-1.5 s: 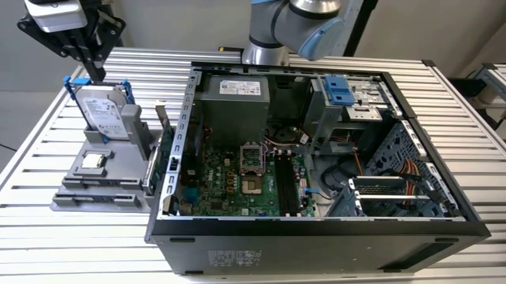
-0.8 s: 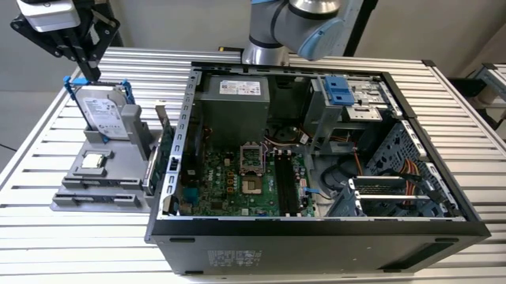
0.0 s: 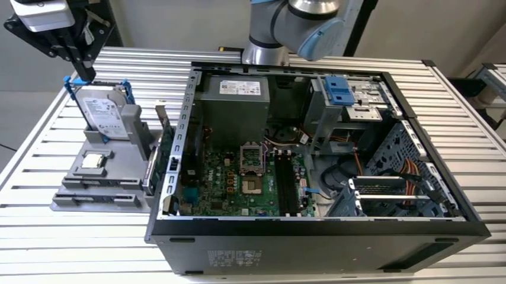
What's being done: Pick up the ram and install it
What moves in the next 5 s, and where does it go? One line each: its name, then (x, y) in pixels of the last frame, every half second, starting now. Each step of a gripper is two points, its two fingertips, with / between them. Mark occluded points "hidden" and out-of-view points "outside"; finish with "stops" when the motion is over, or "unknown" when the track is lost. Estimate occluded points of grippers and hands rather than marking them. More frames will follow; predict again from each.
gripper: (90, 77)/(90, 77) (88, 77)/(88, 77) (88, 77)/(88, 77) (87, 79)/(87, 79) (85, 82)/(85, 82) (84, 85)/(84, 85) (83, 86)/(83, 86) (82, 88)/(82, 88) (81, 90)/(81, 90) (79, 94)/(79, 94) (76, 97)/(76, 97)

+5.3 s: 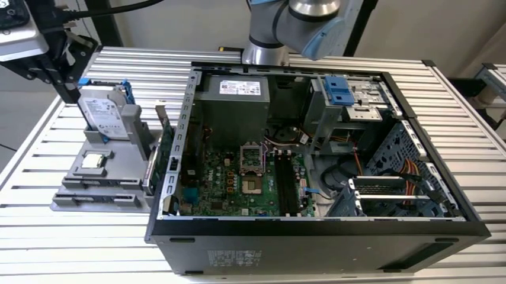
gripper: (74, 99)/(74, 99) (71, 102)/(71, 102) (68, 107)/(68, 107) (66, 111)/(66, 111) stops

